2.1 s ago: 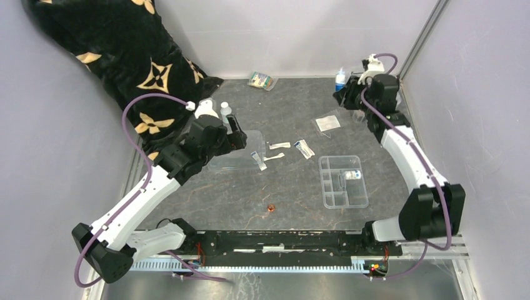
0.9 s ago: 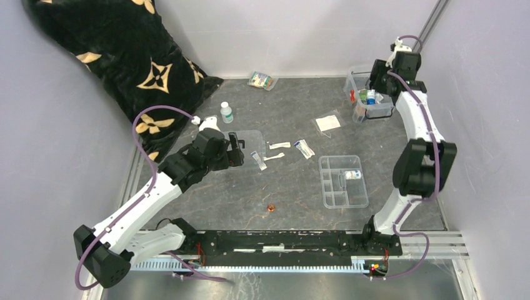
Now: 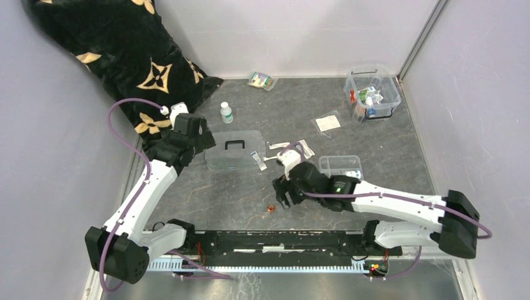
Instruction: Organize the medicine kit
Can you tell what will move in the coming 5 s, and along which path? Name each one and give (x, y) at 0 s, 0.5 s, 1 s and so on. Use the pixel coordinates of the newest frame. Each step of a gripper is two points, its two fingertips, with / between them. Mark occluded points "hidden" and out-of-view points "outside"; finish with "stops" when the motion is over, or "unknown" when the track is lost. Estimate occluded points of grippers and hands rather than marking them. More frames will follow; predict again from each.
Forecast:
robot's right gripper: (277, 197)/(292, 185) (268, 213)/(280, 200) (267, 214)/(276, 204) (266, 213)/(273, 205) (269, 208)/(273, 204) (282, 189)/(286, 186) (315, 185)/(319, 183) (325, 193)/(330, 191) (327, 196)/(333, 193) (322, 195)/(331, 191) (304, 177)/(317, 172)

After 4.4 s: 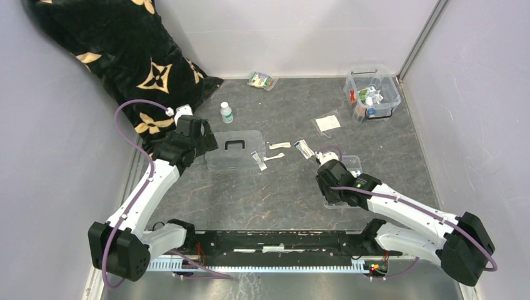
clear bottle with green label: (226, 113) (226, 113) (226, 113) (226, 113) (226, 113) (228, 114) (239, 120) (259, 131) (285, 157) (293, 163) (298, 158)
robot's left gripper: (189, 149)/(211, 142) (194, 148)/(216, 141) (197, 149)/(219, 143) (213, 116)/(234, 111) (217, 112)/(234, 108) (220, 114)/(231, 112) (224, 115)/(234, 113) (256, 129)/(267, 129) (279, 154)/(288, 157) (287, 161)/(294, 165) (287, 152)/(300, 160)
robot's right gripper: (324, 196)/(333, 192) (306, 180)/(319, 175) (298, 168)/(313, 163) (303, 172)/(318, 166) (307, 175)/(323, 168) (309, 175)/(325, 169) (309, 176)/(325, 169) (299, 170)/(313, 160) (289, 172)/(302, 154) (287, 174)/(299, 156) (291, 169)/(297, 160)

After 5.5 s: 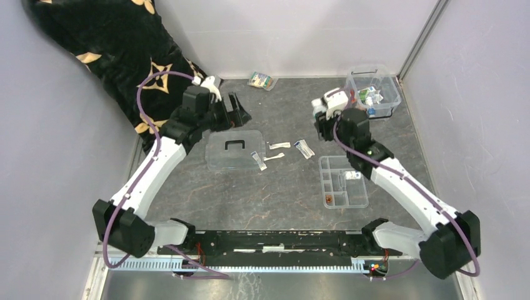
white bottle with blue label: (370, 107) (370, 107) (370, 107) (370, 108) (371, 109) (369, 111) (361, 124) (340, 142) stops
clear bottle with green label: (319, 111) hidden hidden hidden (365, 99) hidden hidden hidden (335, 122) stops
clear plastic medicine box: (373, 94) (373, 94) (373, 94) (373, 95) (372, 95) (370, 97) (363, 109) (342, 127) stops
clear bag with white pad: hidden (328, 123) (328, 123) (328, 123) (328, 123) (328, 124) (322, 124) (306, 126) stops
robot's left gripper: (230, 121)/(250, 117) (210, 139)/(232, 135) (206, 151)/(229, 147) stops
robot's right gripper: (317, 123)/(327, 118) (363, 85)/(374, 84) (369, 84)/(380, 83) (365, 92)/(378, 91) (363, 95)/(378, 93) (358, 102)/(372, 100) (348, 116)/(362, 112) (325, 133)/(337, 126) (341, 123)/(357, 117) (317, 103)/(333, 105) (316, 109)/(328, 109)

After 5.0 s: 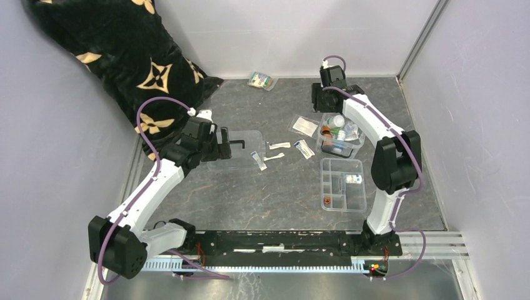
white bottle with blue label: (340, 141) (340, 140) (344, 133) (347, 128) (347, 128) hidden hidden hidden hidden (347, 128) (347, 128)
clear bag with white pad: (305, 126) (304, 126) (303, 127) (301, 127) (301, 127) (302, 127) (302, 128) (302, 127) (309, 116) (347, 98) (347, 118)
robot's right gripper: (316, 109)/(328, 109) (322, 114)/(326, 114) (326, 115)/(329, 114) (311, 98)/(325, 92) (288, 122)/(301, 114) (288, 130)/(300, 124) (291, 132)/(298, 128) (294, 129)/(295, 129) (294, 111)/(294, 111) (344, 87)/(344, 87) (337, 110)/(344, 110)

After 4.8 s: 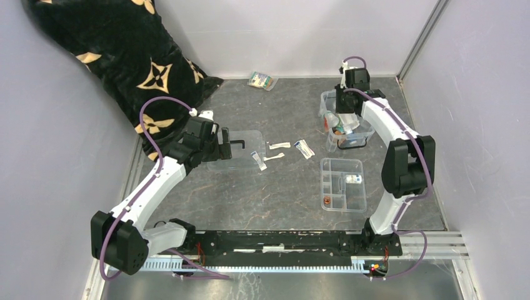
colourful packet of cotton swabs: (262, 80) (262, 80) (262, 80) (262, 80) (262, 80) (262, 80) (263, 84) (269, 108) (275, 137) (279, 148) (281, 151)
robot's left gripper: (207, 154)/(229, 152) (215, 131)/(238, 127) (242, 101)/(261, 94) (251, 102)/(263, 90) (254, 91)/(259, 79) (256, 86)/(256, 86) (256, 92)/(256, 92) (260, 93)/(260, 93) (264, 134)/(264, 134) (271, 145)/(271, 145) (273, 148)/(273, 148)
robot's right gripper: (338, 109)/(341, 109) (340, 108)/(348, 108) (334, 137)/(342, 137) (332, 144)/(340, 144) (332, 146)/(340, 145) (331, 147)/(340, 147) (329, 149)/(341, 148) (324, 150)/(338, 147) (309, 148)/(317, 145) (294, 152)/(300, 147) (290, 151)/(292, 149)

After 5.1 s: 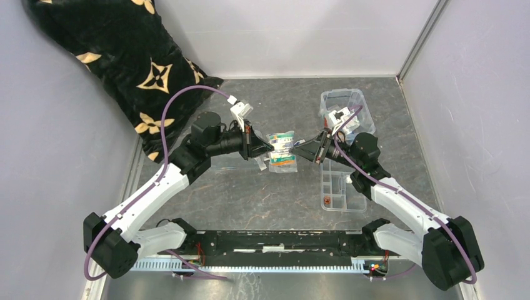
colourful packet of cotton swabs: (282, 152) (286, 143) (331, 101) (349, 104) (351, 115) (349, 123) stops
robot's left gripper: (274, 148)/(274, 148) (267, 140)/(278, 149) (232, 130)/(255, 135) (223, 133)/(247, 138) (223, 134)/(247, 139) (225, 136)/(248, 141) (228, 138)/(251, 143) (230, 140)/(253, 145) stops
robot's right gripper: (290, 150)/(292, 149) (296, 140)/(296, 140) (344, 88)/(344, 88) (355, 99)/(355, 99) (360, 107)/(360, 107) (358, 120)/(359, 120) (363, 113)/(370, 112) (361, 112)/(364, 112) (356, 122)/(359, 122) (354, 128)/(357, 128) (350, 114)/(352, 114)

